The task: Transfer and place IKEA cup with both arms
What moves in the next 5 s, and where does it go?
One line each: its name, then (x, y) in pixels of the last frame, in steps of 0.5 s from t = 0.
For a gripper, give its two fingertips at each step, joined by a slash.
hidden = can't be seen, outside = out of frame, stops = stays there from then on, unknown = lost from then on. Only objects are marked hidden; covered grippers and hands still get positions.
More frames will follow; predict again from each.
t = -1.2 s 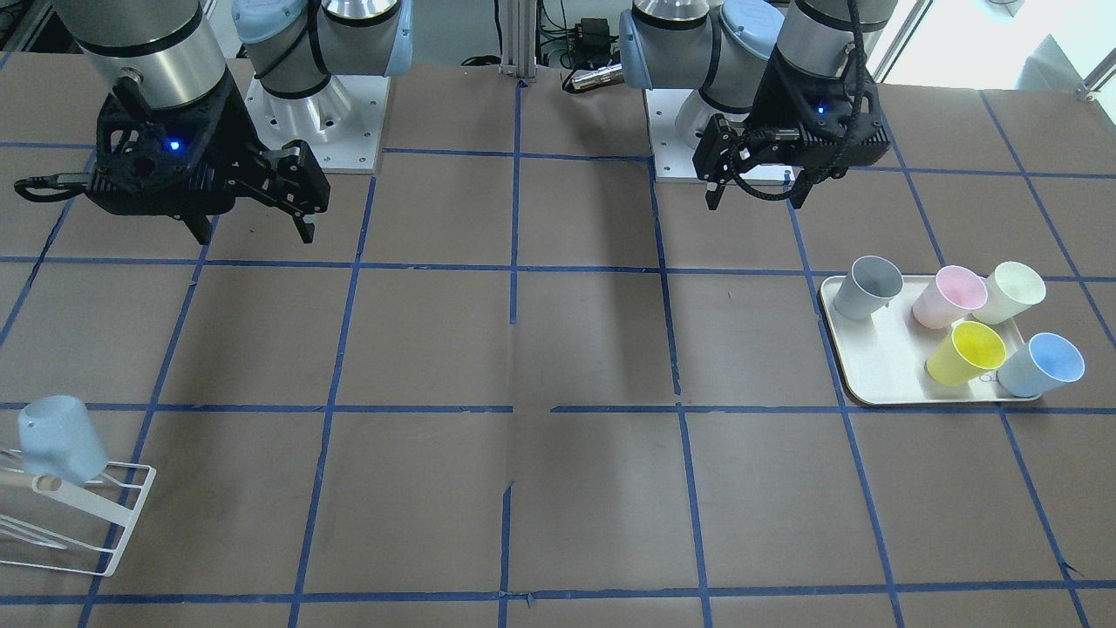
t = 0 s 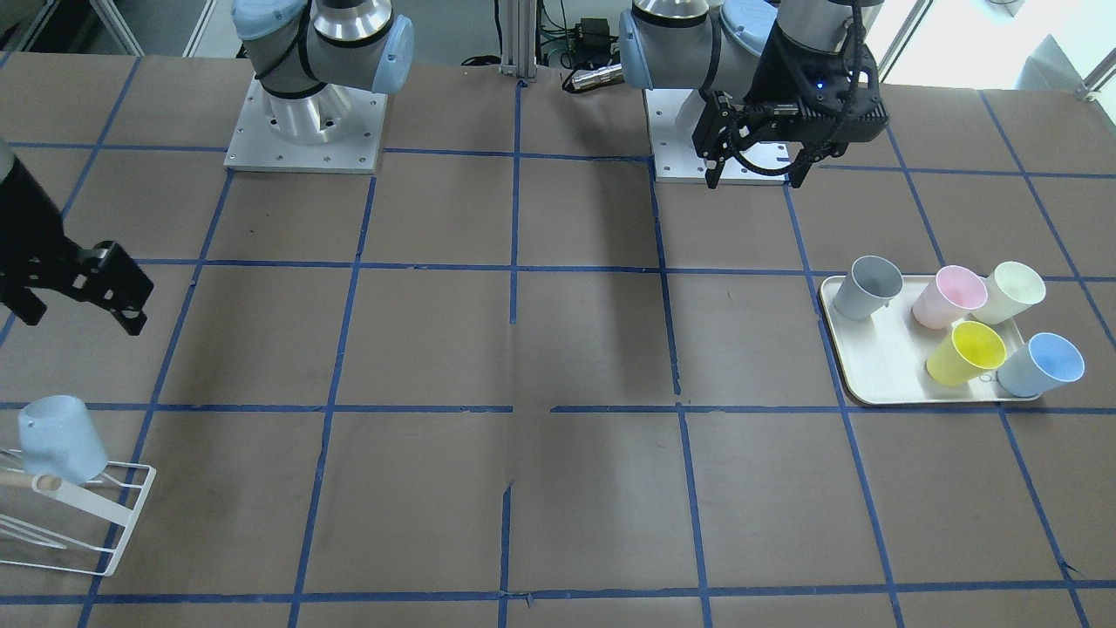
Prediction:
light blue cup: (61, 438) (61, 438) (61, 438) (61, 438) (61, 438) (61, 438) (61, 438) (61, 438) (52, 424) (40, 407) (29, 390)
robot's left gripper: (789, 185)/(713, 186) (789, 184)/(714, 185) (789, 196)/(714, 196) (788, 210)/(713, 211) (789, 210)/(714, 212) (790, 204)/(714, 205) (763, 206)/(689, 200) (705, 201)/(639, 176) (647, 182)/(591, 137) (641, 173)/(604, 128) (622, 164)/(608, 119)
robot's right gripper: (137, 328)/(43, 319) (58, 392)/outside (59, 420)/outside (82, 427)/outside (95, 425)/(12, 422) (92, 428)/(10, 424) (92, 431)/(19, 428) (93, 431)/(20, 428) (87, 433)/(27, 430) (66, 427)/(5, 424) (50, 368)/outside

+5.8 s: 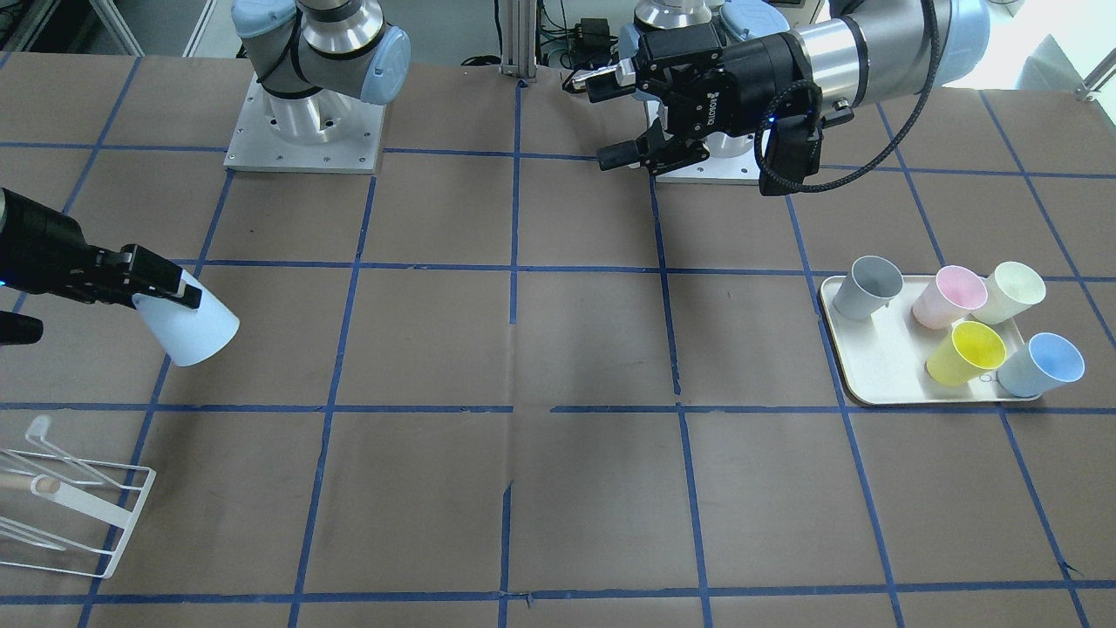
light blue cup: (188, 321) (255, 279) (321, 237) (371, 202) (406, 172) (440, 143) (468, 128) (487, 131) stops
robot's left gripper: (595, 159)/(586, 96) (587, 159)/(588, 103) (583, 152)/(591, 95) (585, 152)/(598, 88) (574, 135)/(593, 60) (539, 123)/(556, 49) (521, 134)/(539, 62) (519, 140)/(545, 65) (506, 138)/(533, 62) (478, 124)/(501, 53) (471, 104)/(483, 65)
robot's right gripper: (203, 298)/(162, 303) (300, 244)/(286, 249) (333, 195)/(335, 197) (346, 130)/(353, 123) (370, 123)/(377, 93) (411, 127)/(417, 94) (439, 126)/(441, 95) (465, 130)/(462, 101) (472, 133)/(467, 104) (474, 135)/(468, 102) (463, 151)/(457, 114)

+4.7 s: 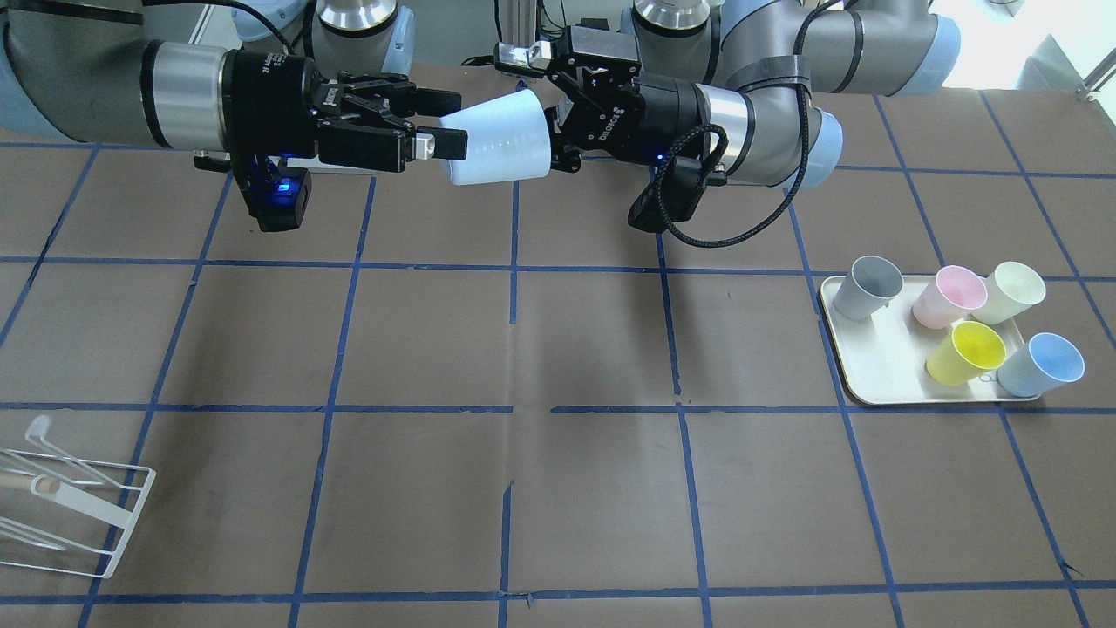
light blue cup: (499, 138) (491, 127) (534, 167) (583, 214) (673, 281) (782, 307) (888, 308) (907, 342) (904, 347) stops
robot's left gripper: (475, 120)/(495, 56) (473, 88)/(476, 79) (494, 105)/(494, 101) (560, 192)/(559, 189) (633, 277)/(632, 276) (761, 308)/(758, 308) (860, 300)/(857, 300) (886, 336)/(883, 336) (893, 364)/(890, 363) (888, 363)/(885, 363) (878, 359)/(874, 358)
robot's right gripper: (468, 139)/(462, 103) (454, 166)/(450, 126) (419, 214)/(410, 179) (401, 257)/(366, 230) (377, 292)/(312, 268) (349, 313)/(265, 305) (348, 285)/(259, 290) (343, 241)/(252, 247) (340, 231)/(249, 236) stops

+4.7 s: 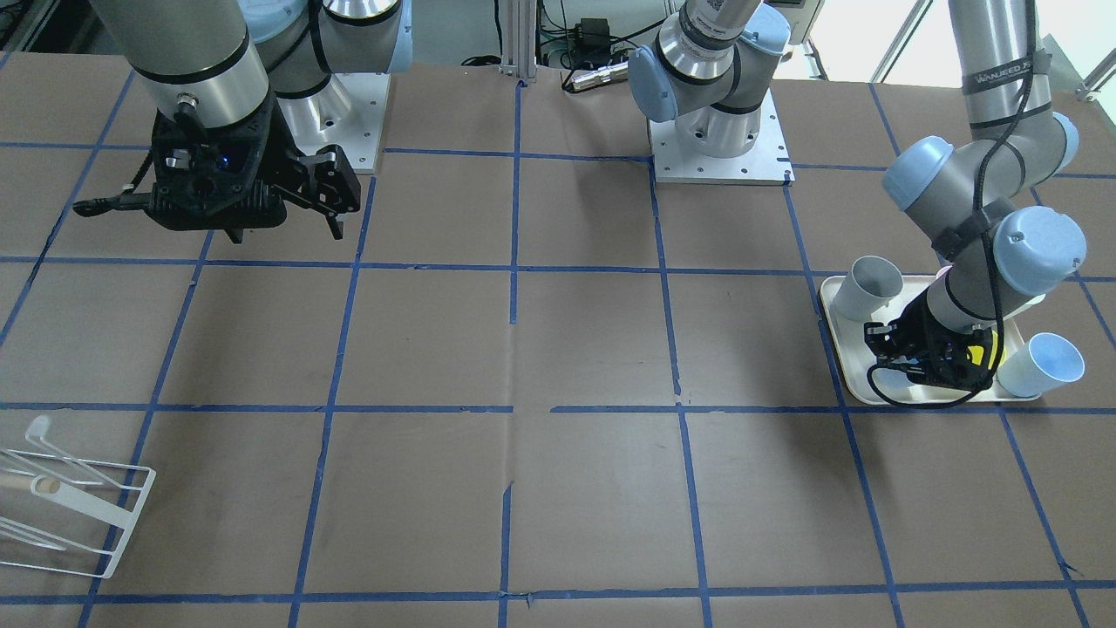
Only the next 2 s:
robot's left gripper: (883, 361)/(880, 361) (877, 356)/(870, 355) (916, 337)/(867, 330) (972, 291)/(899, 282) (891, 211)/(813, 202)

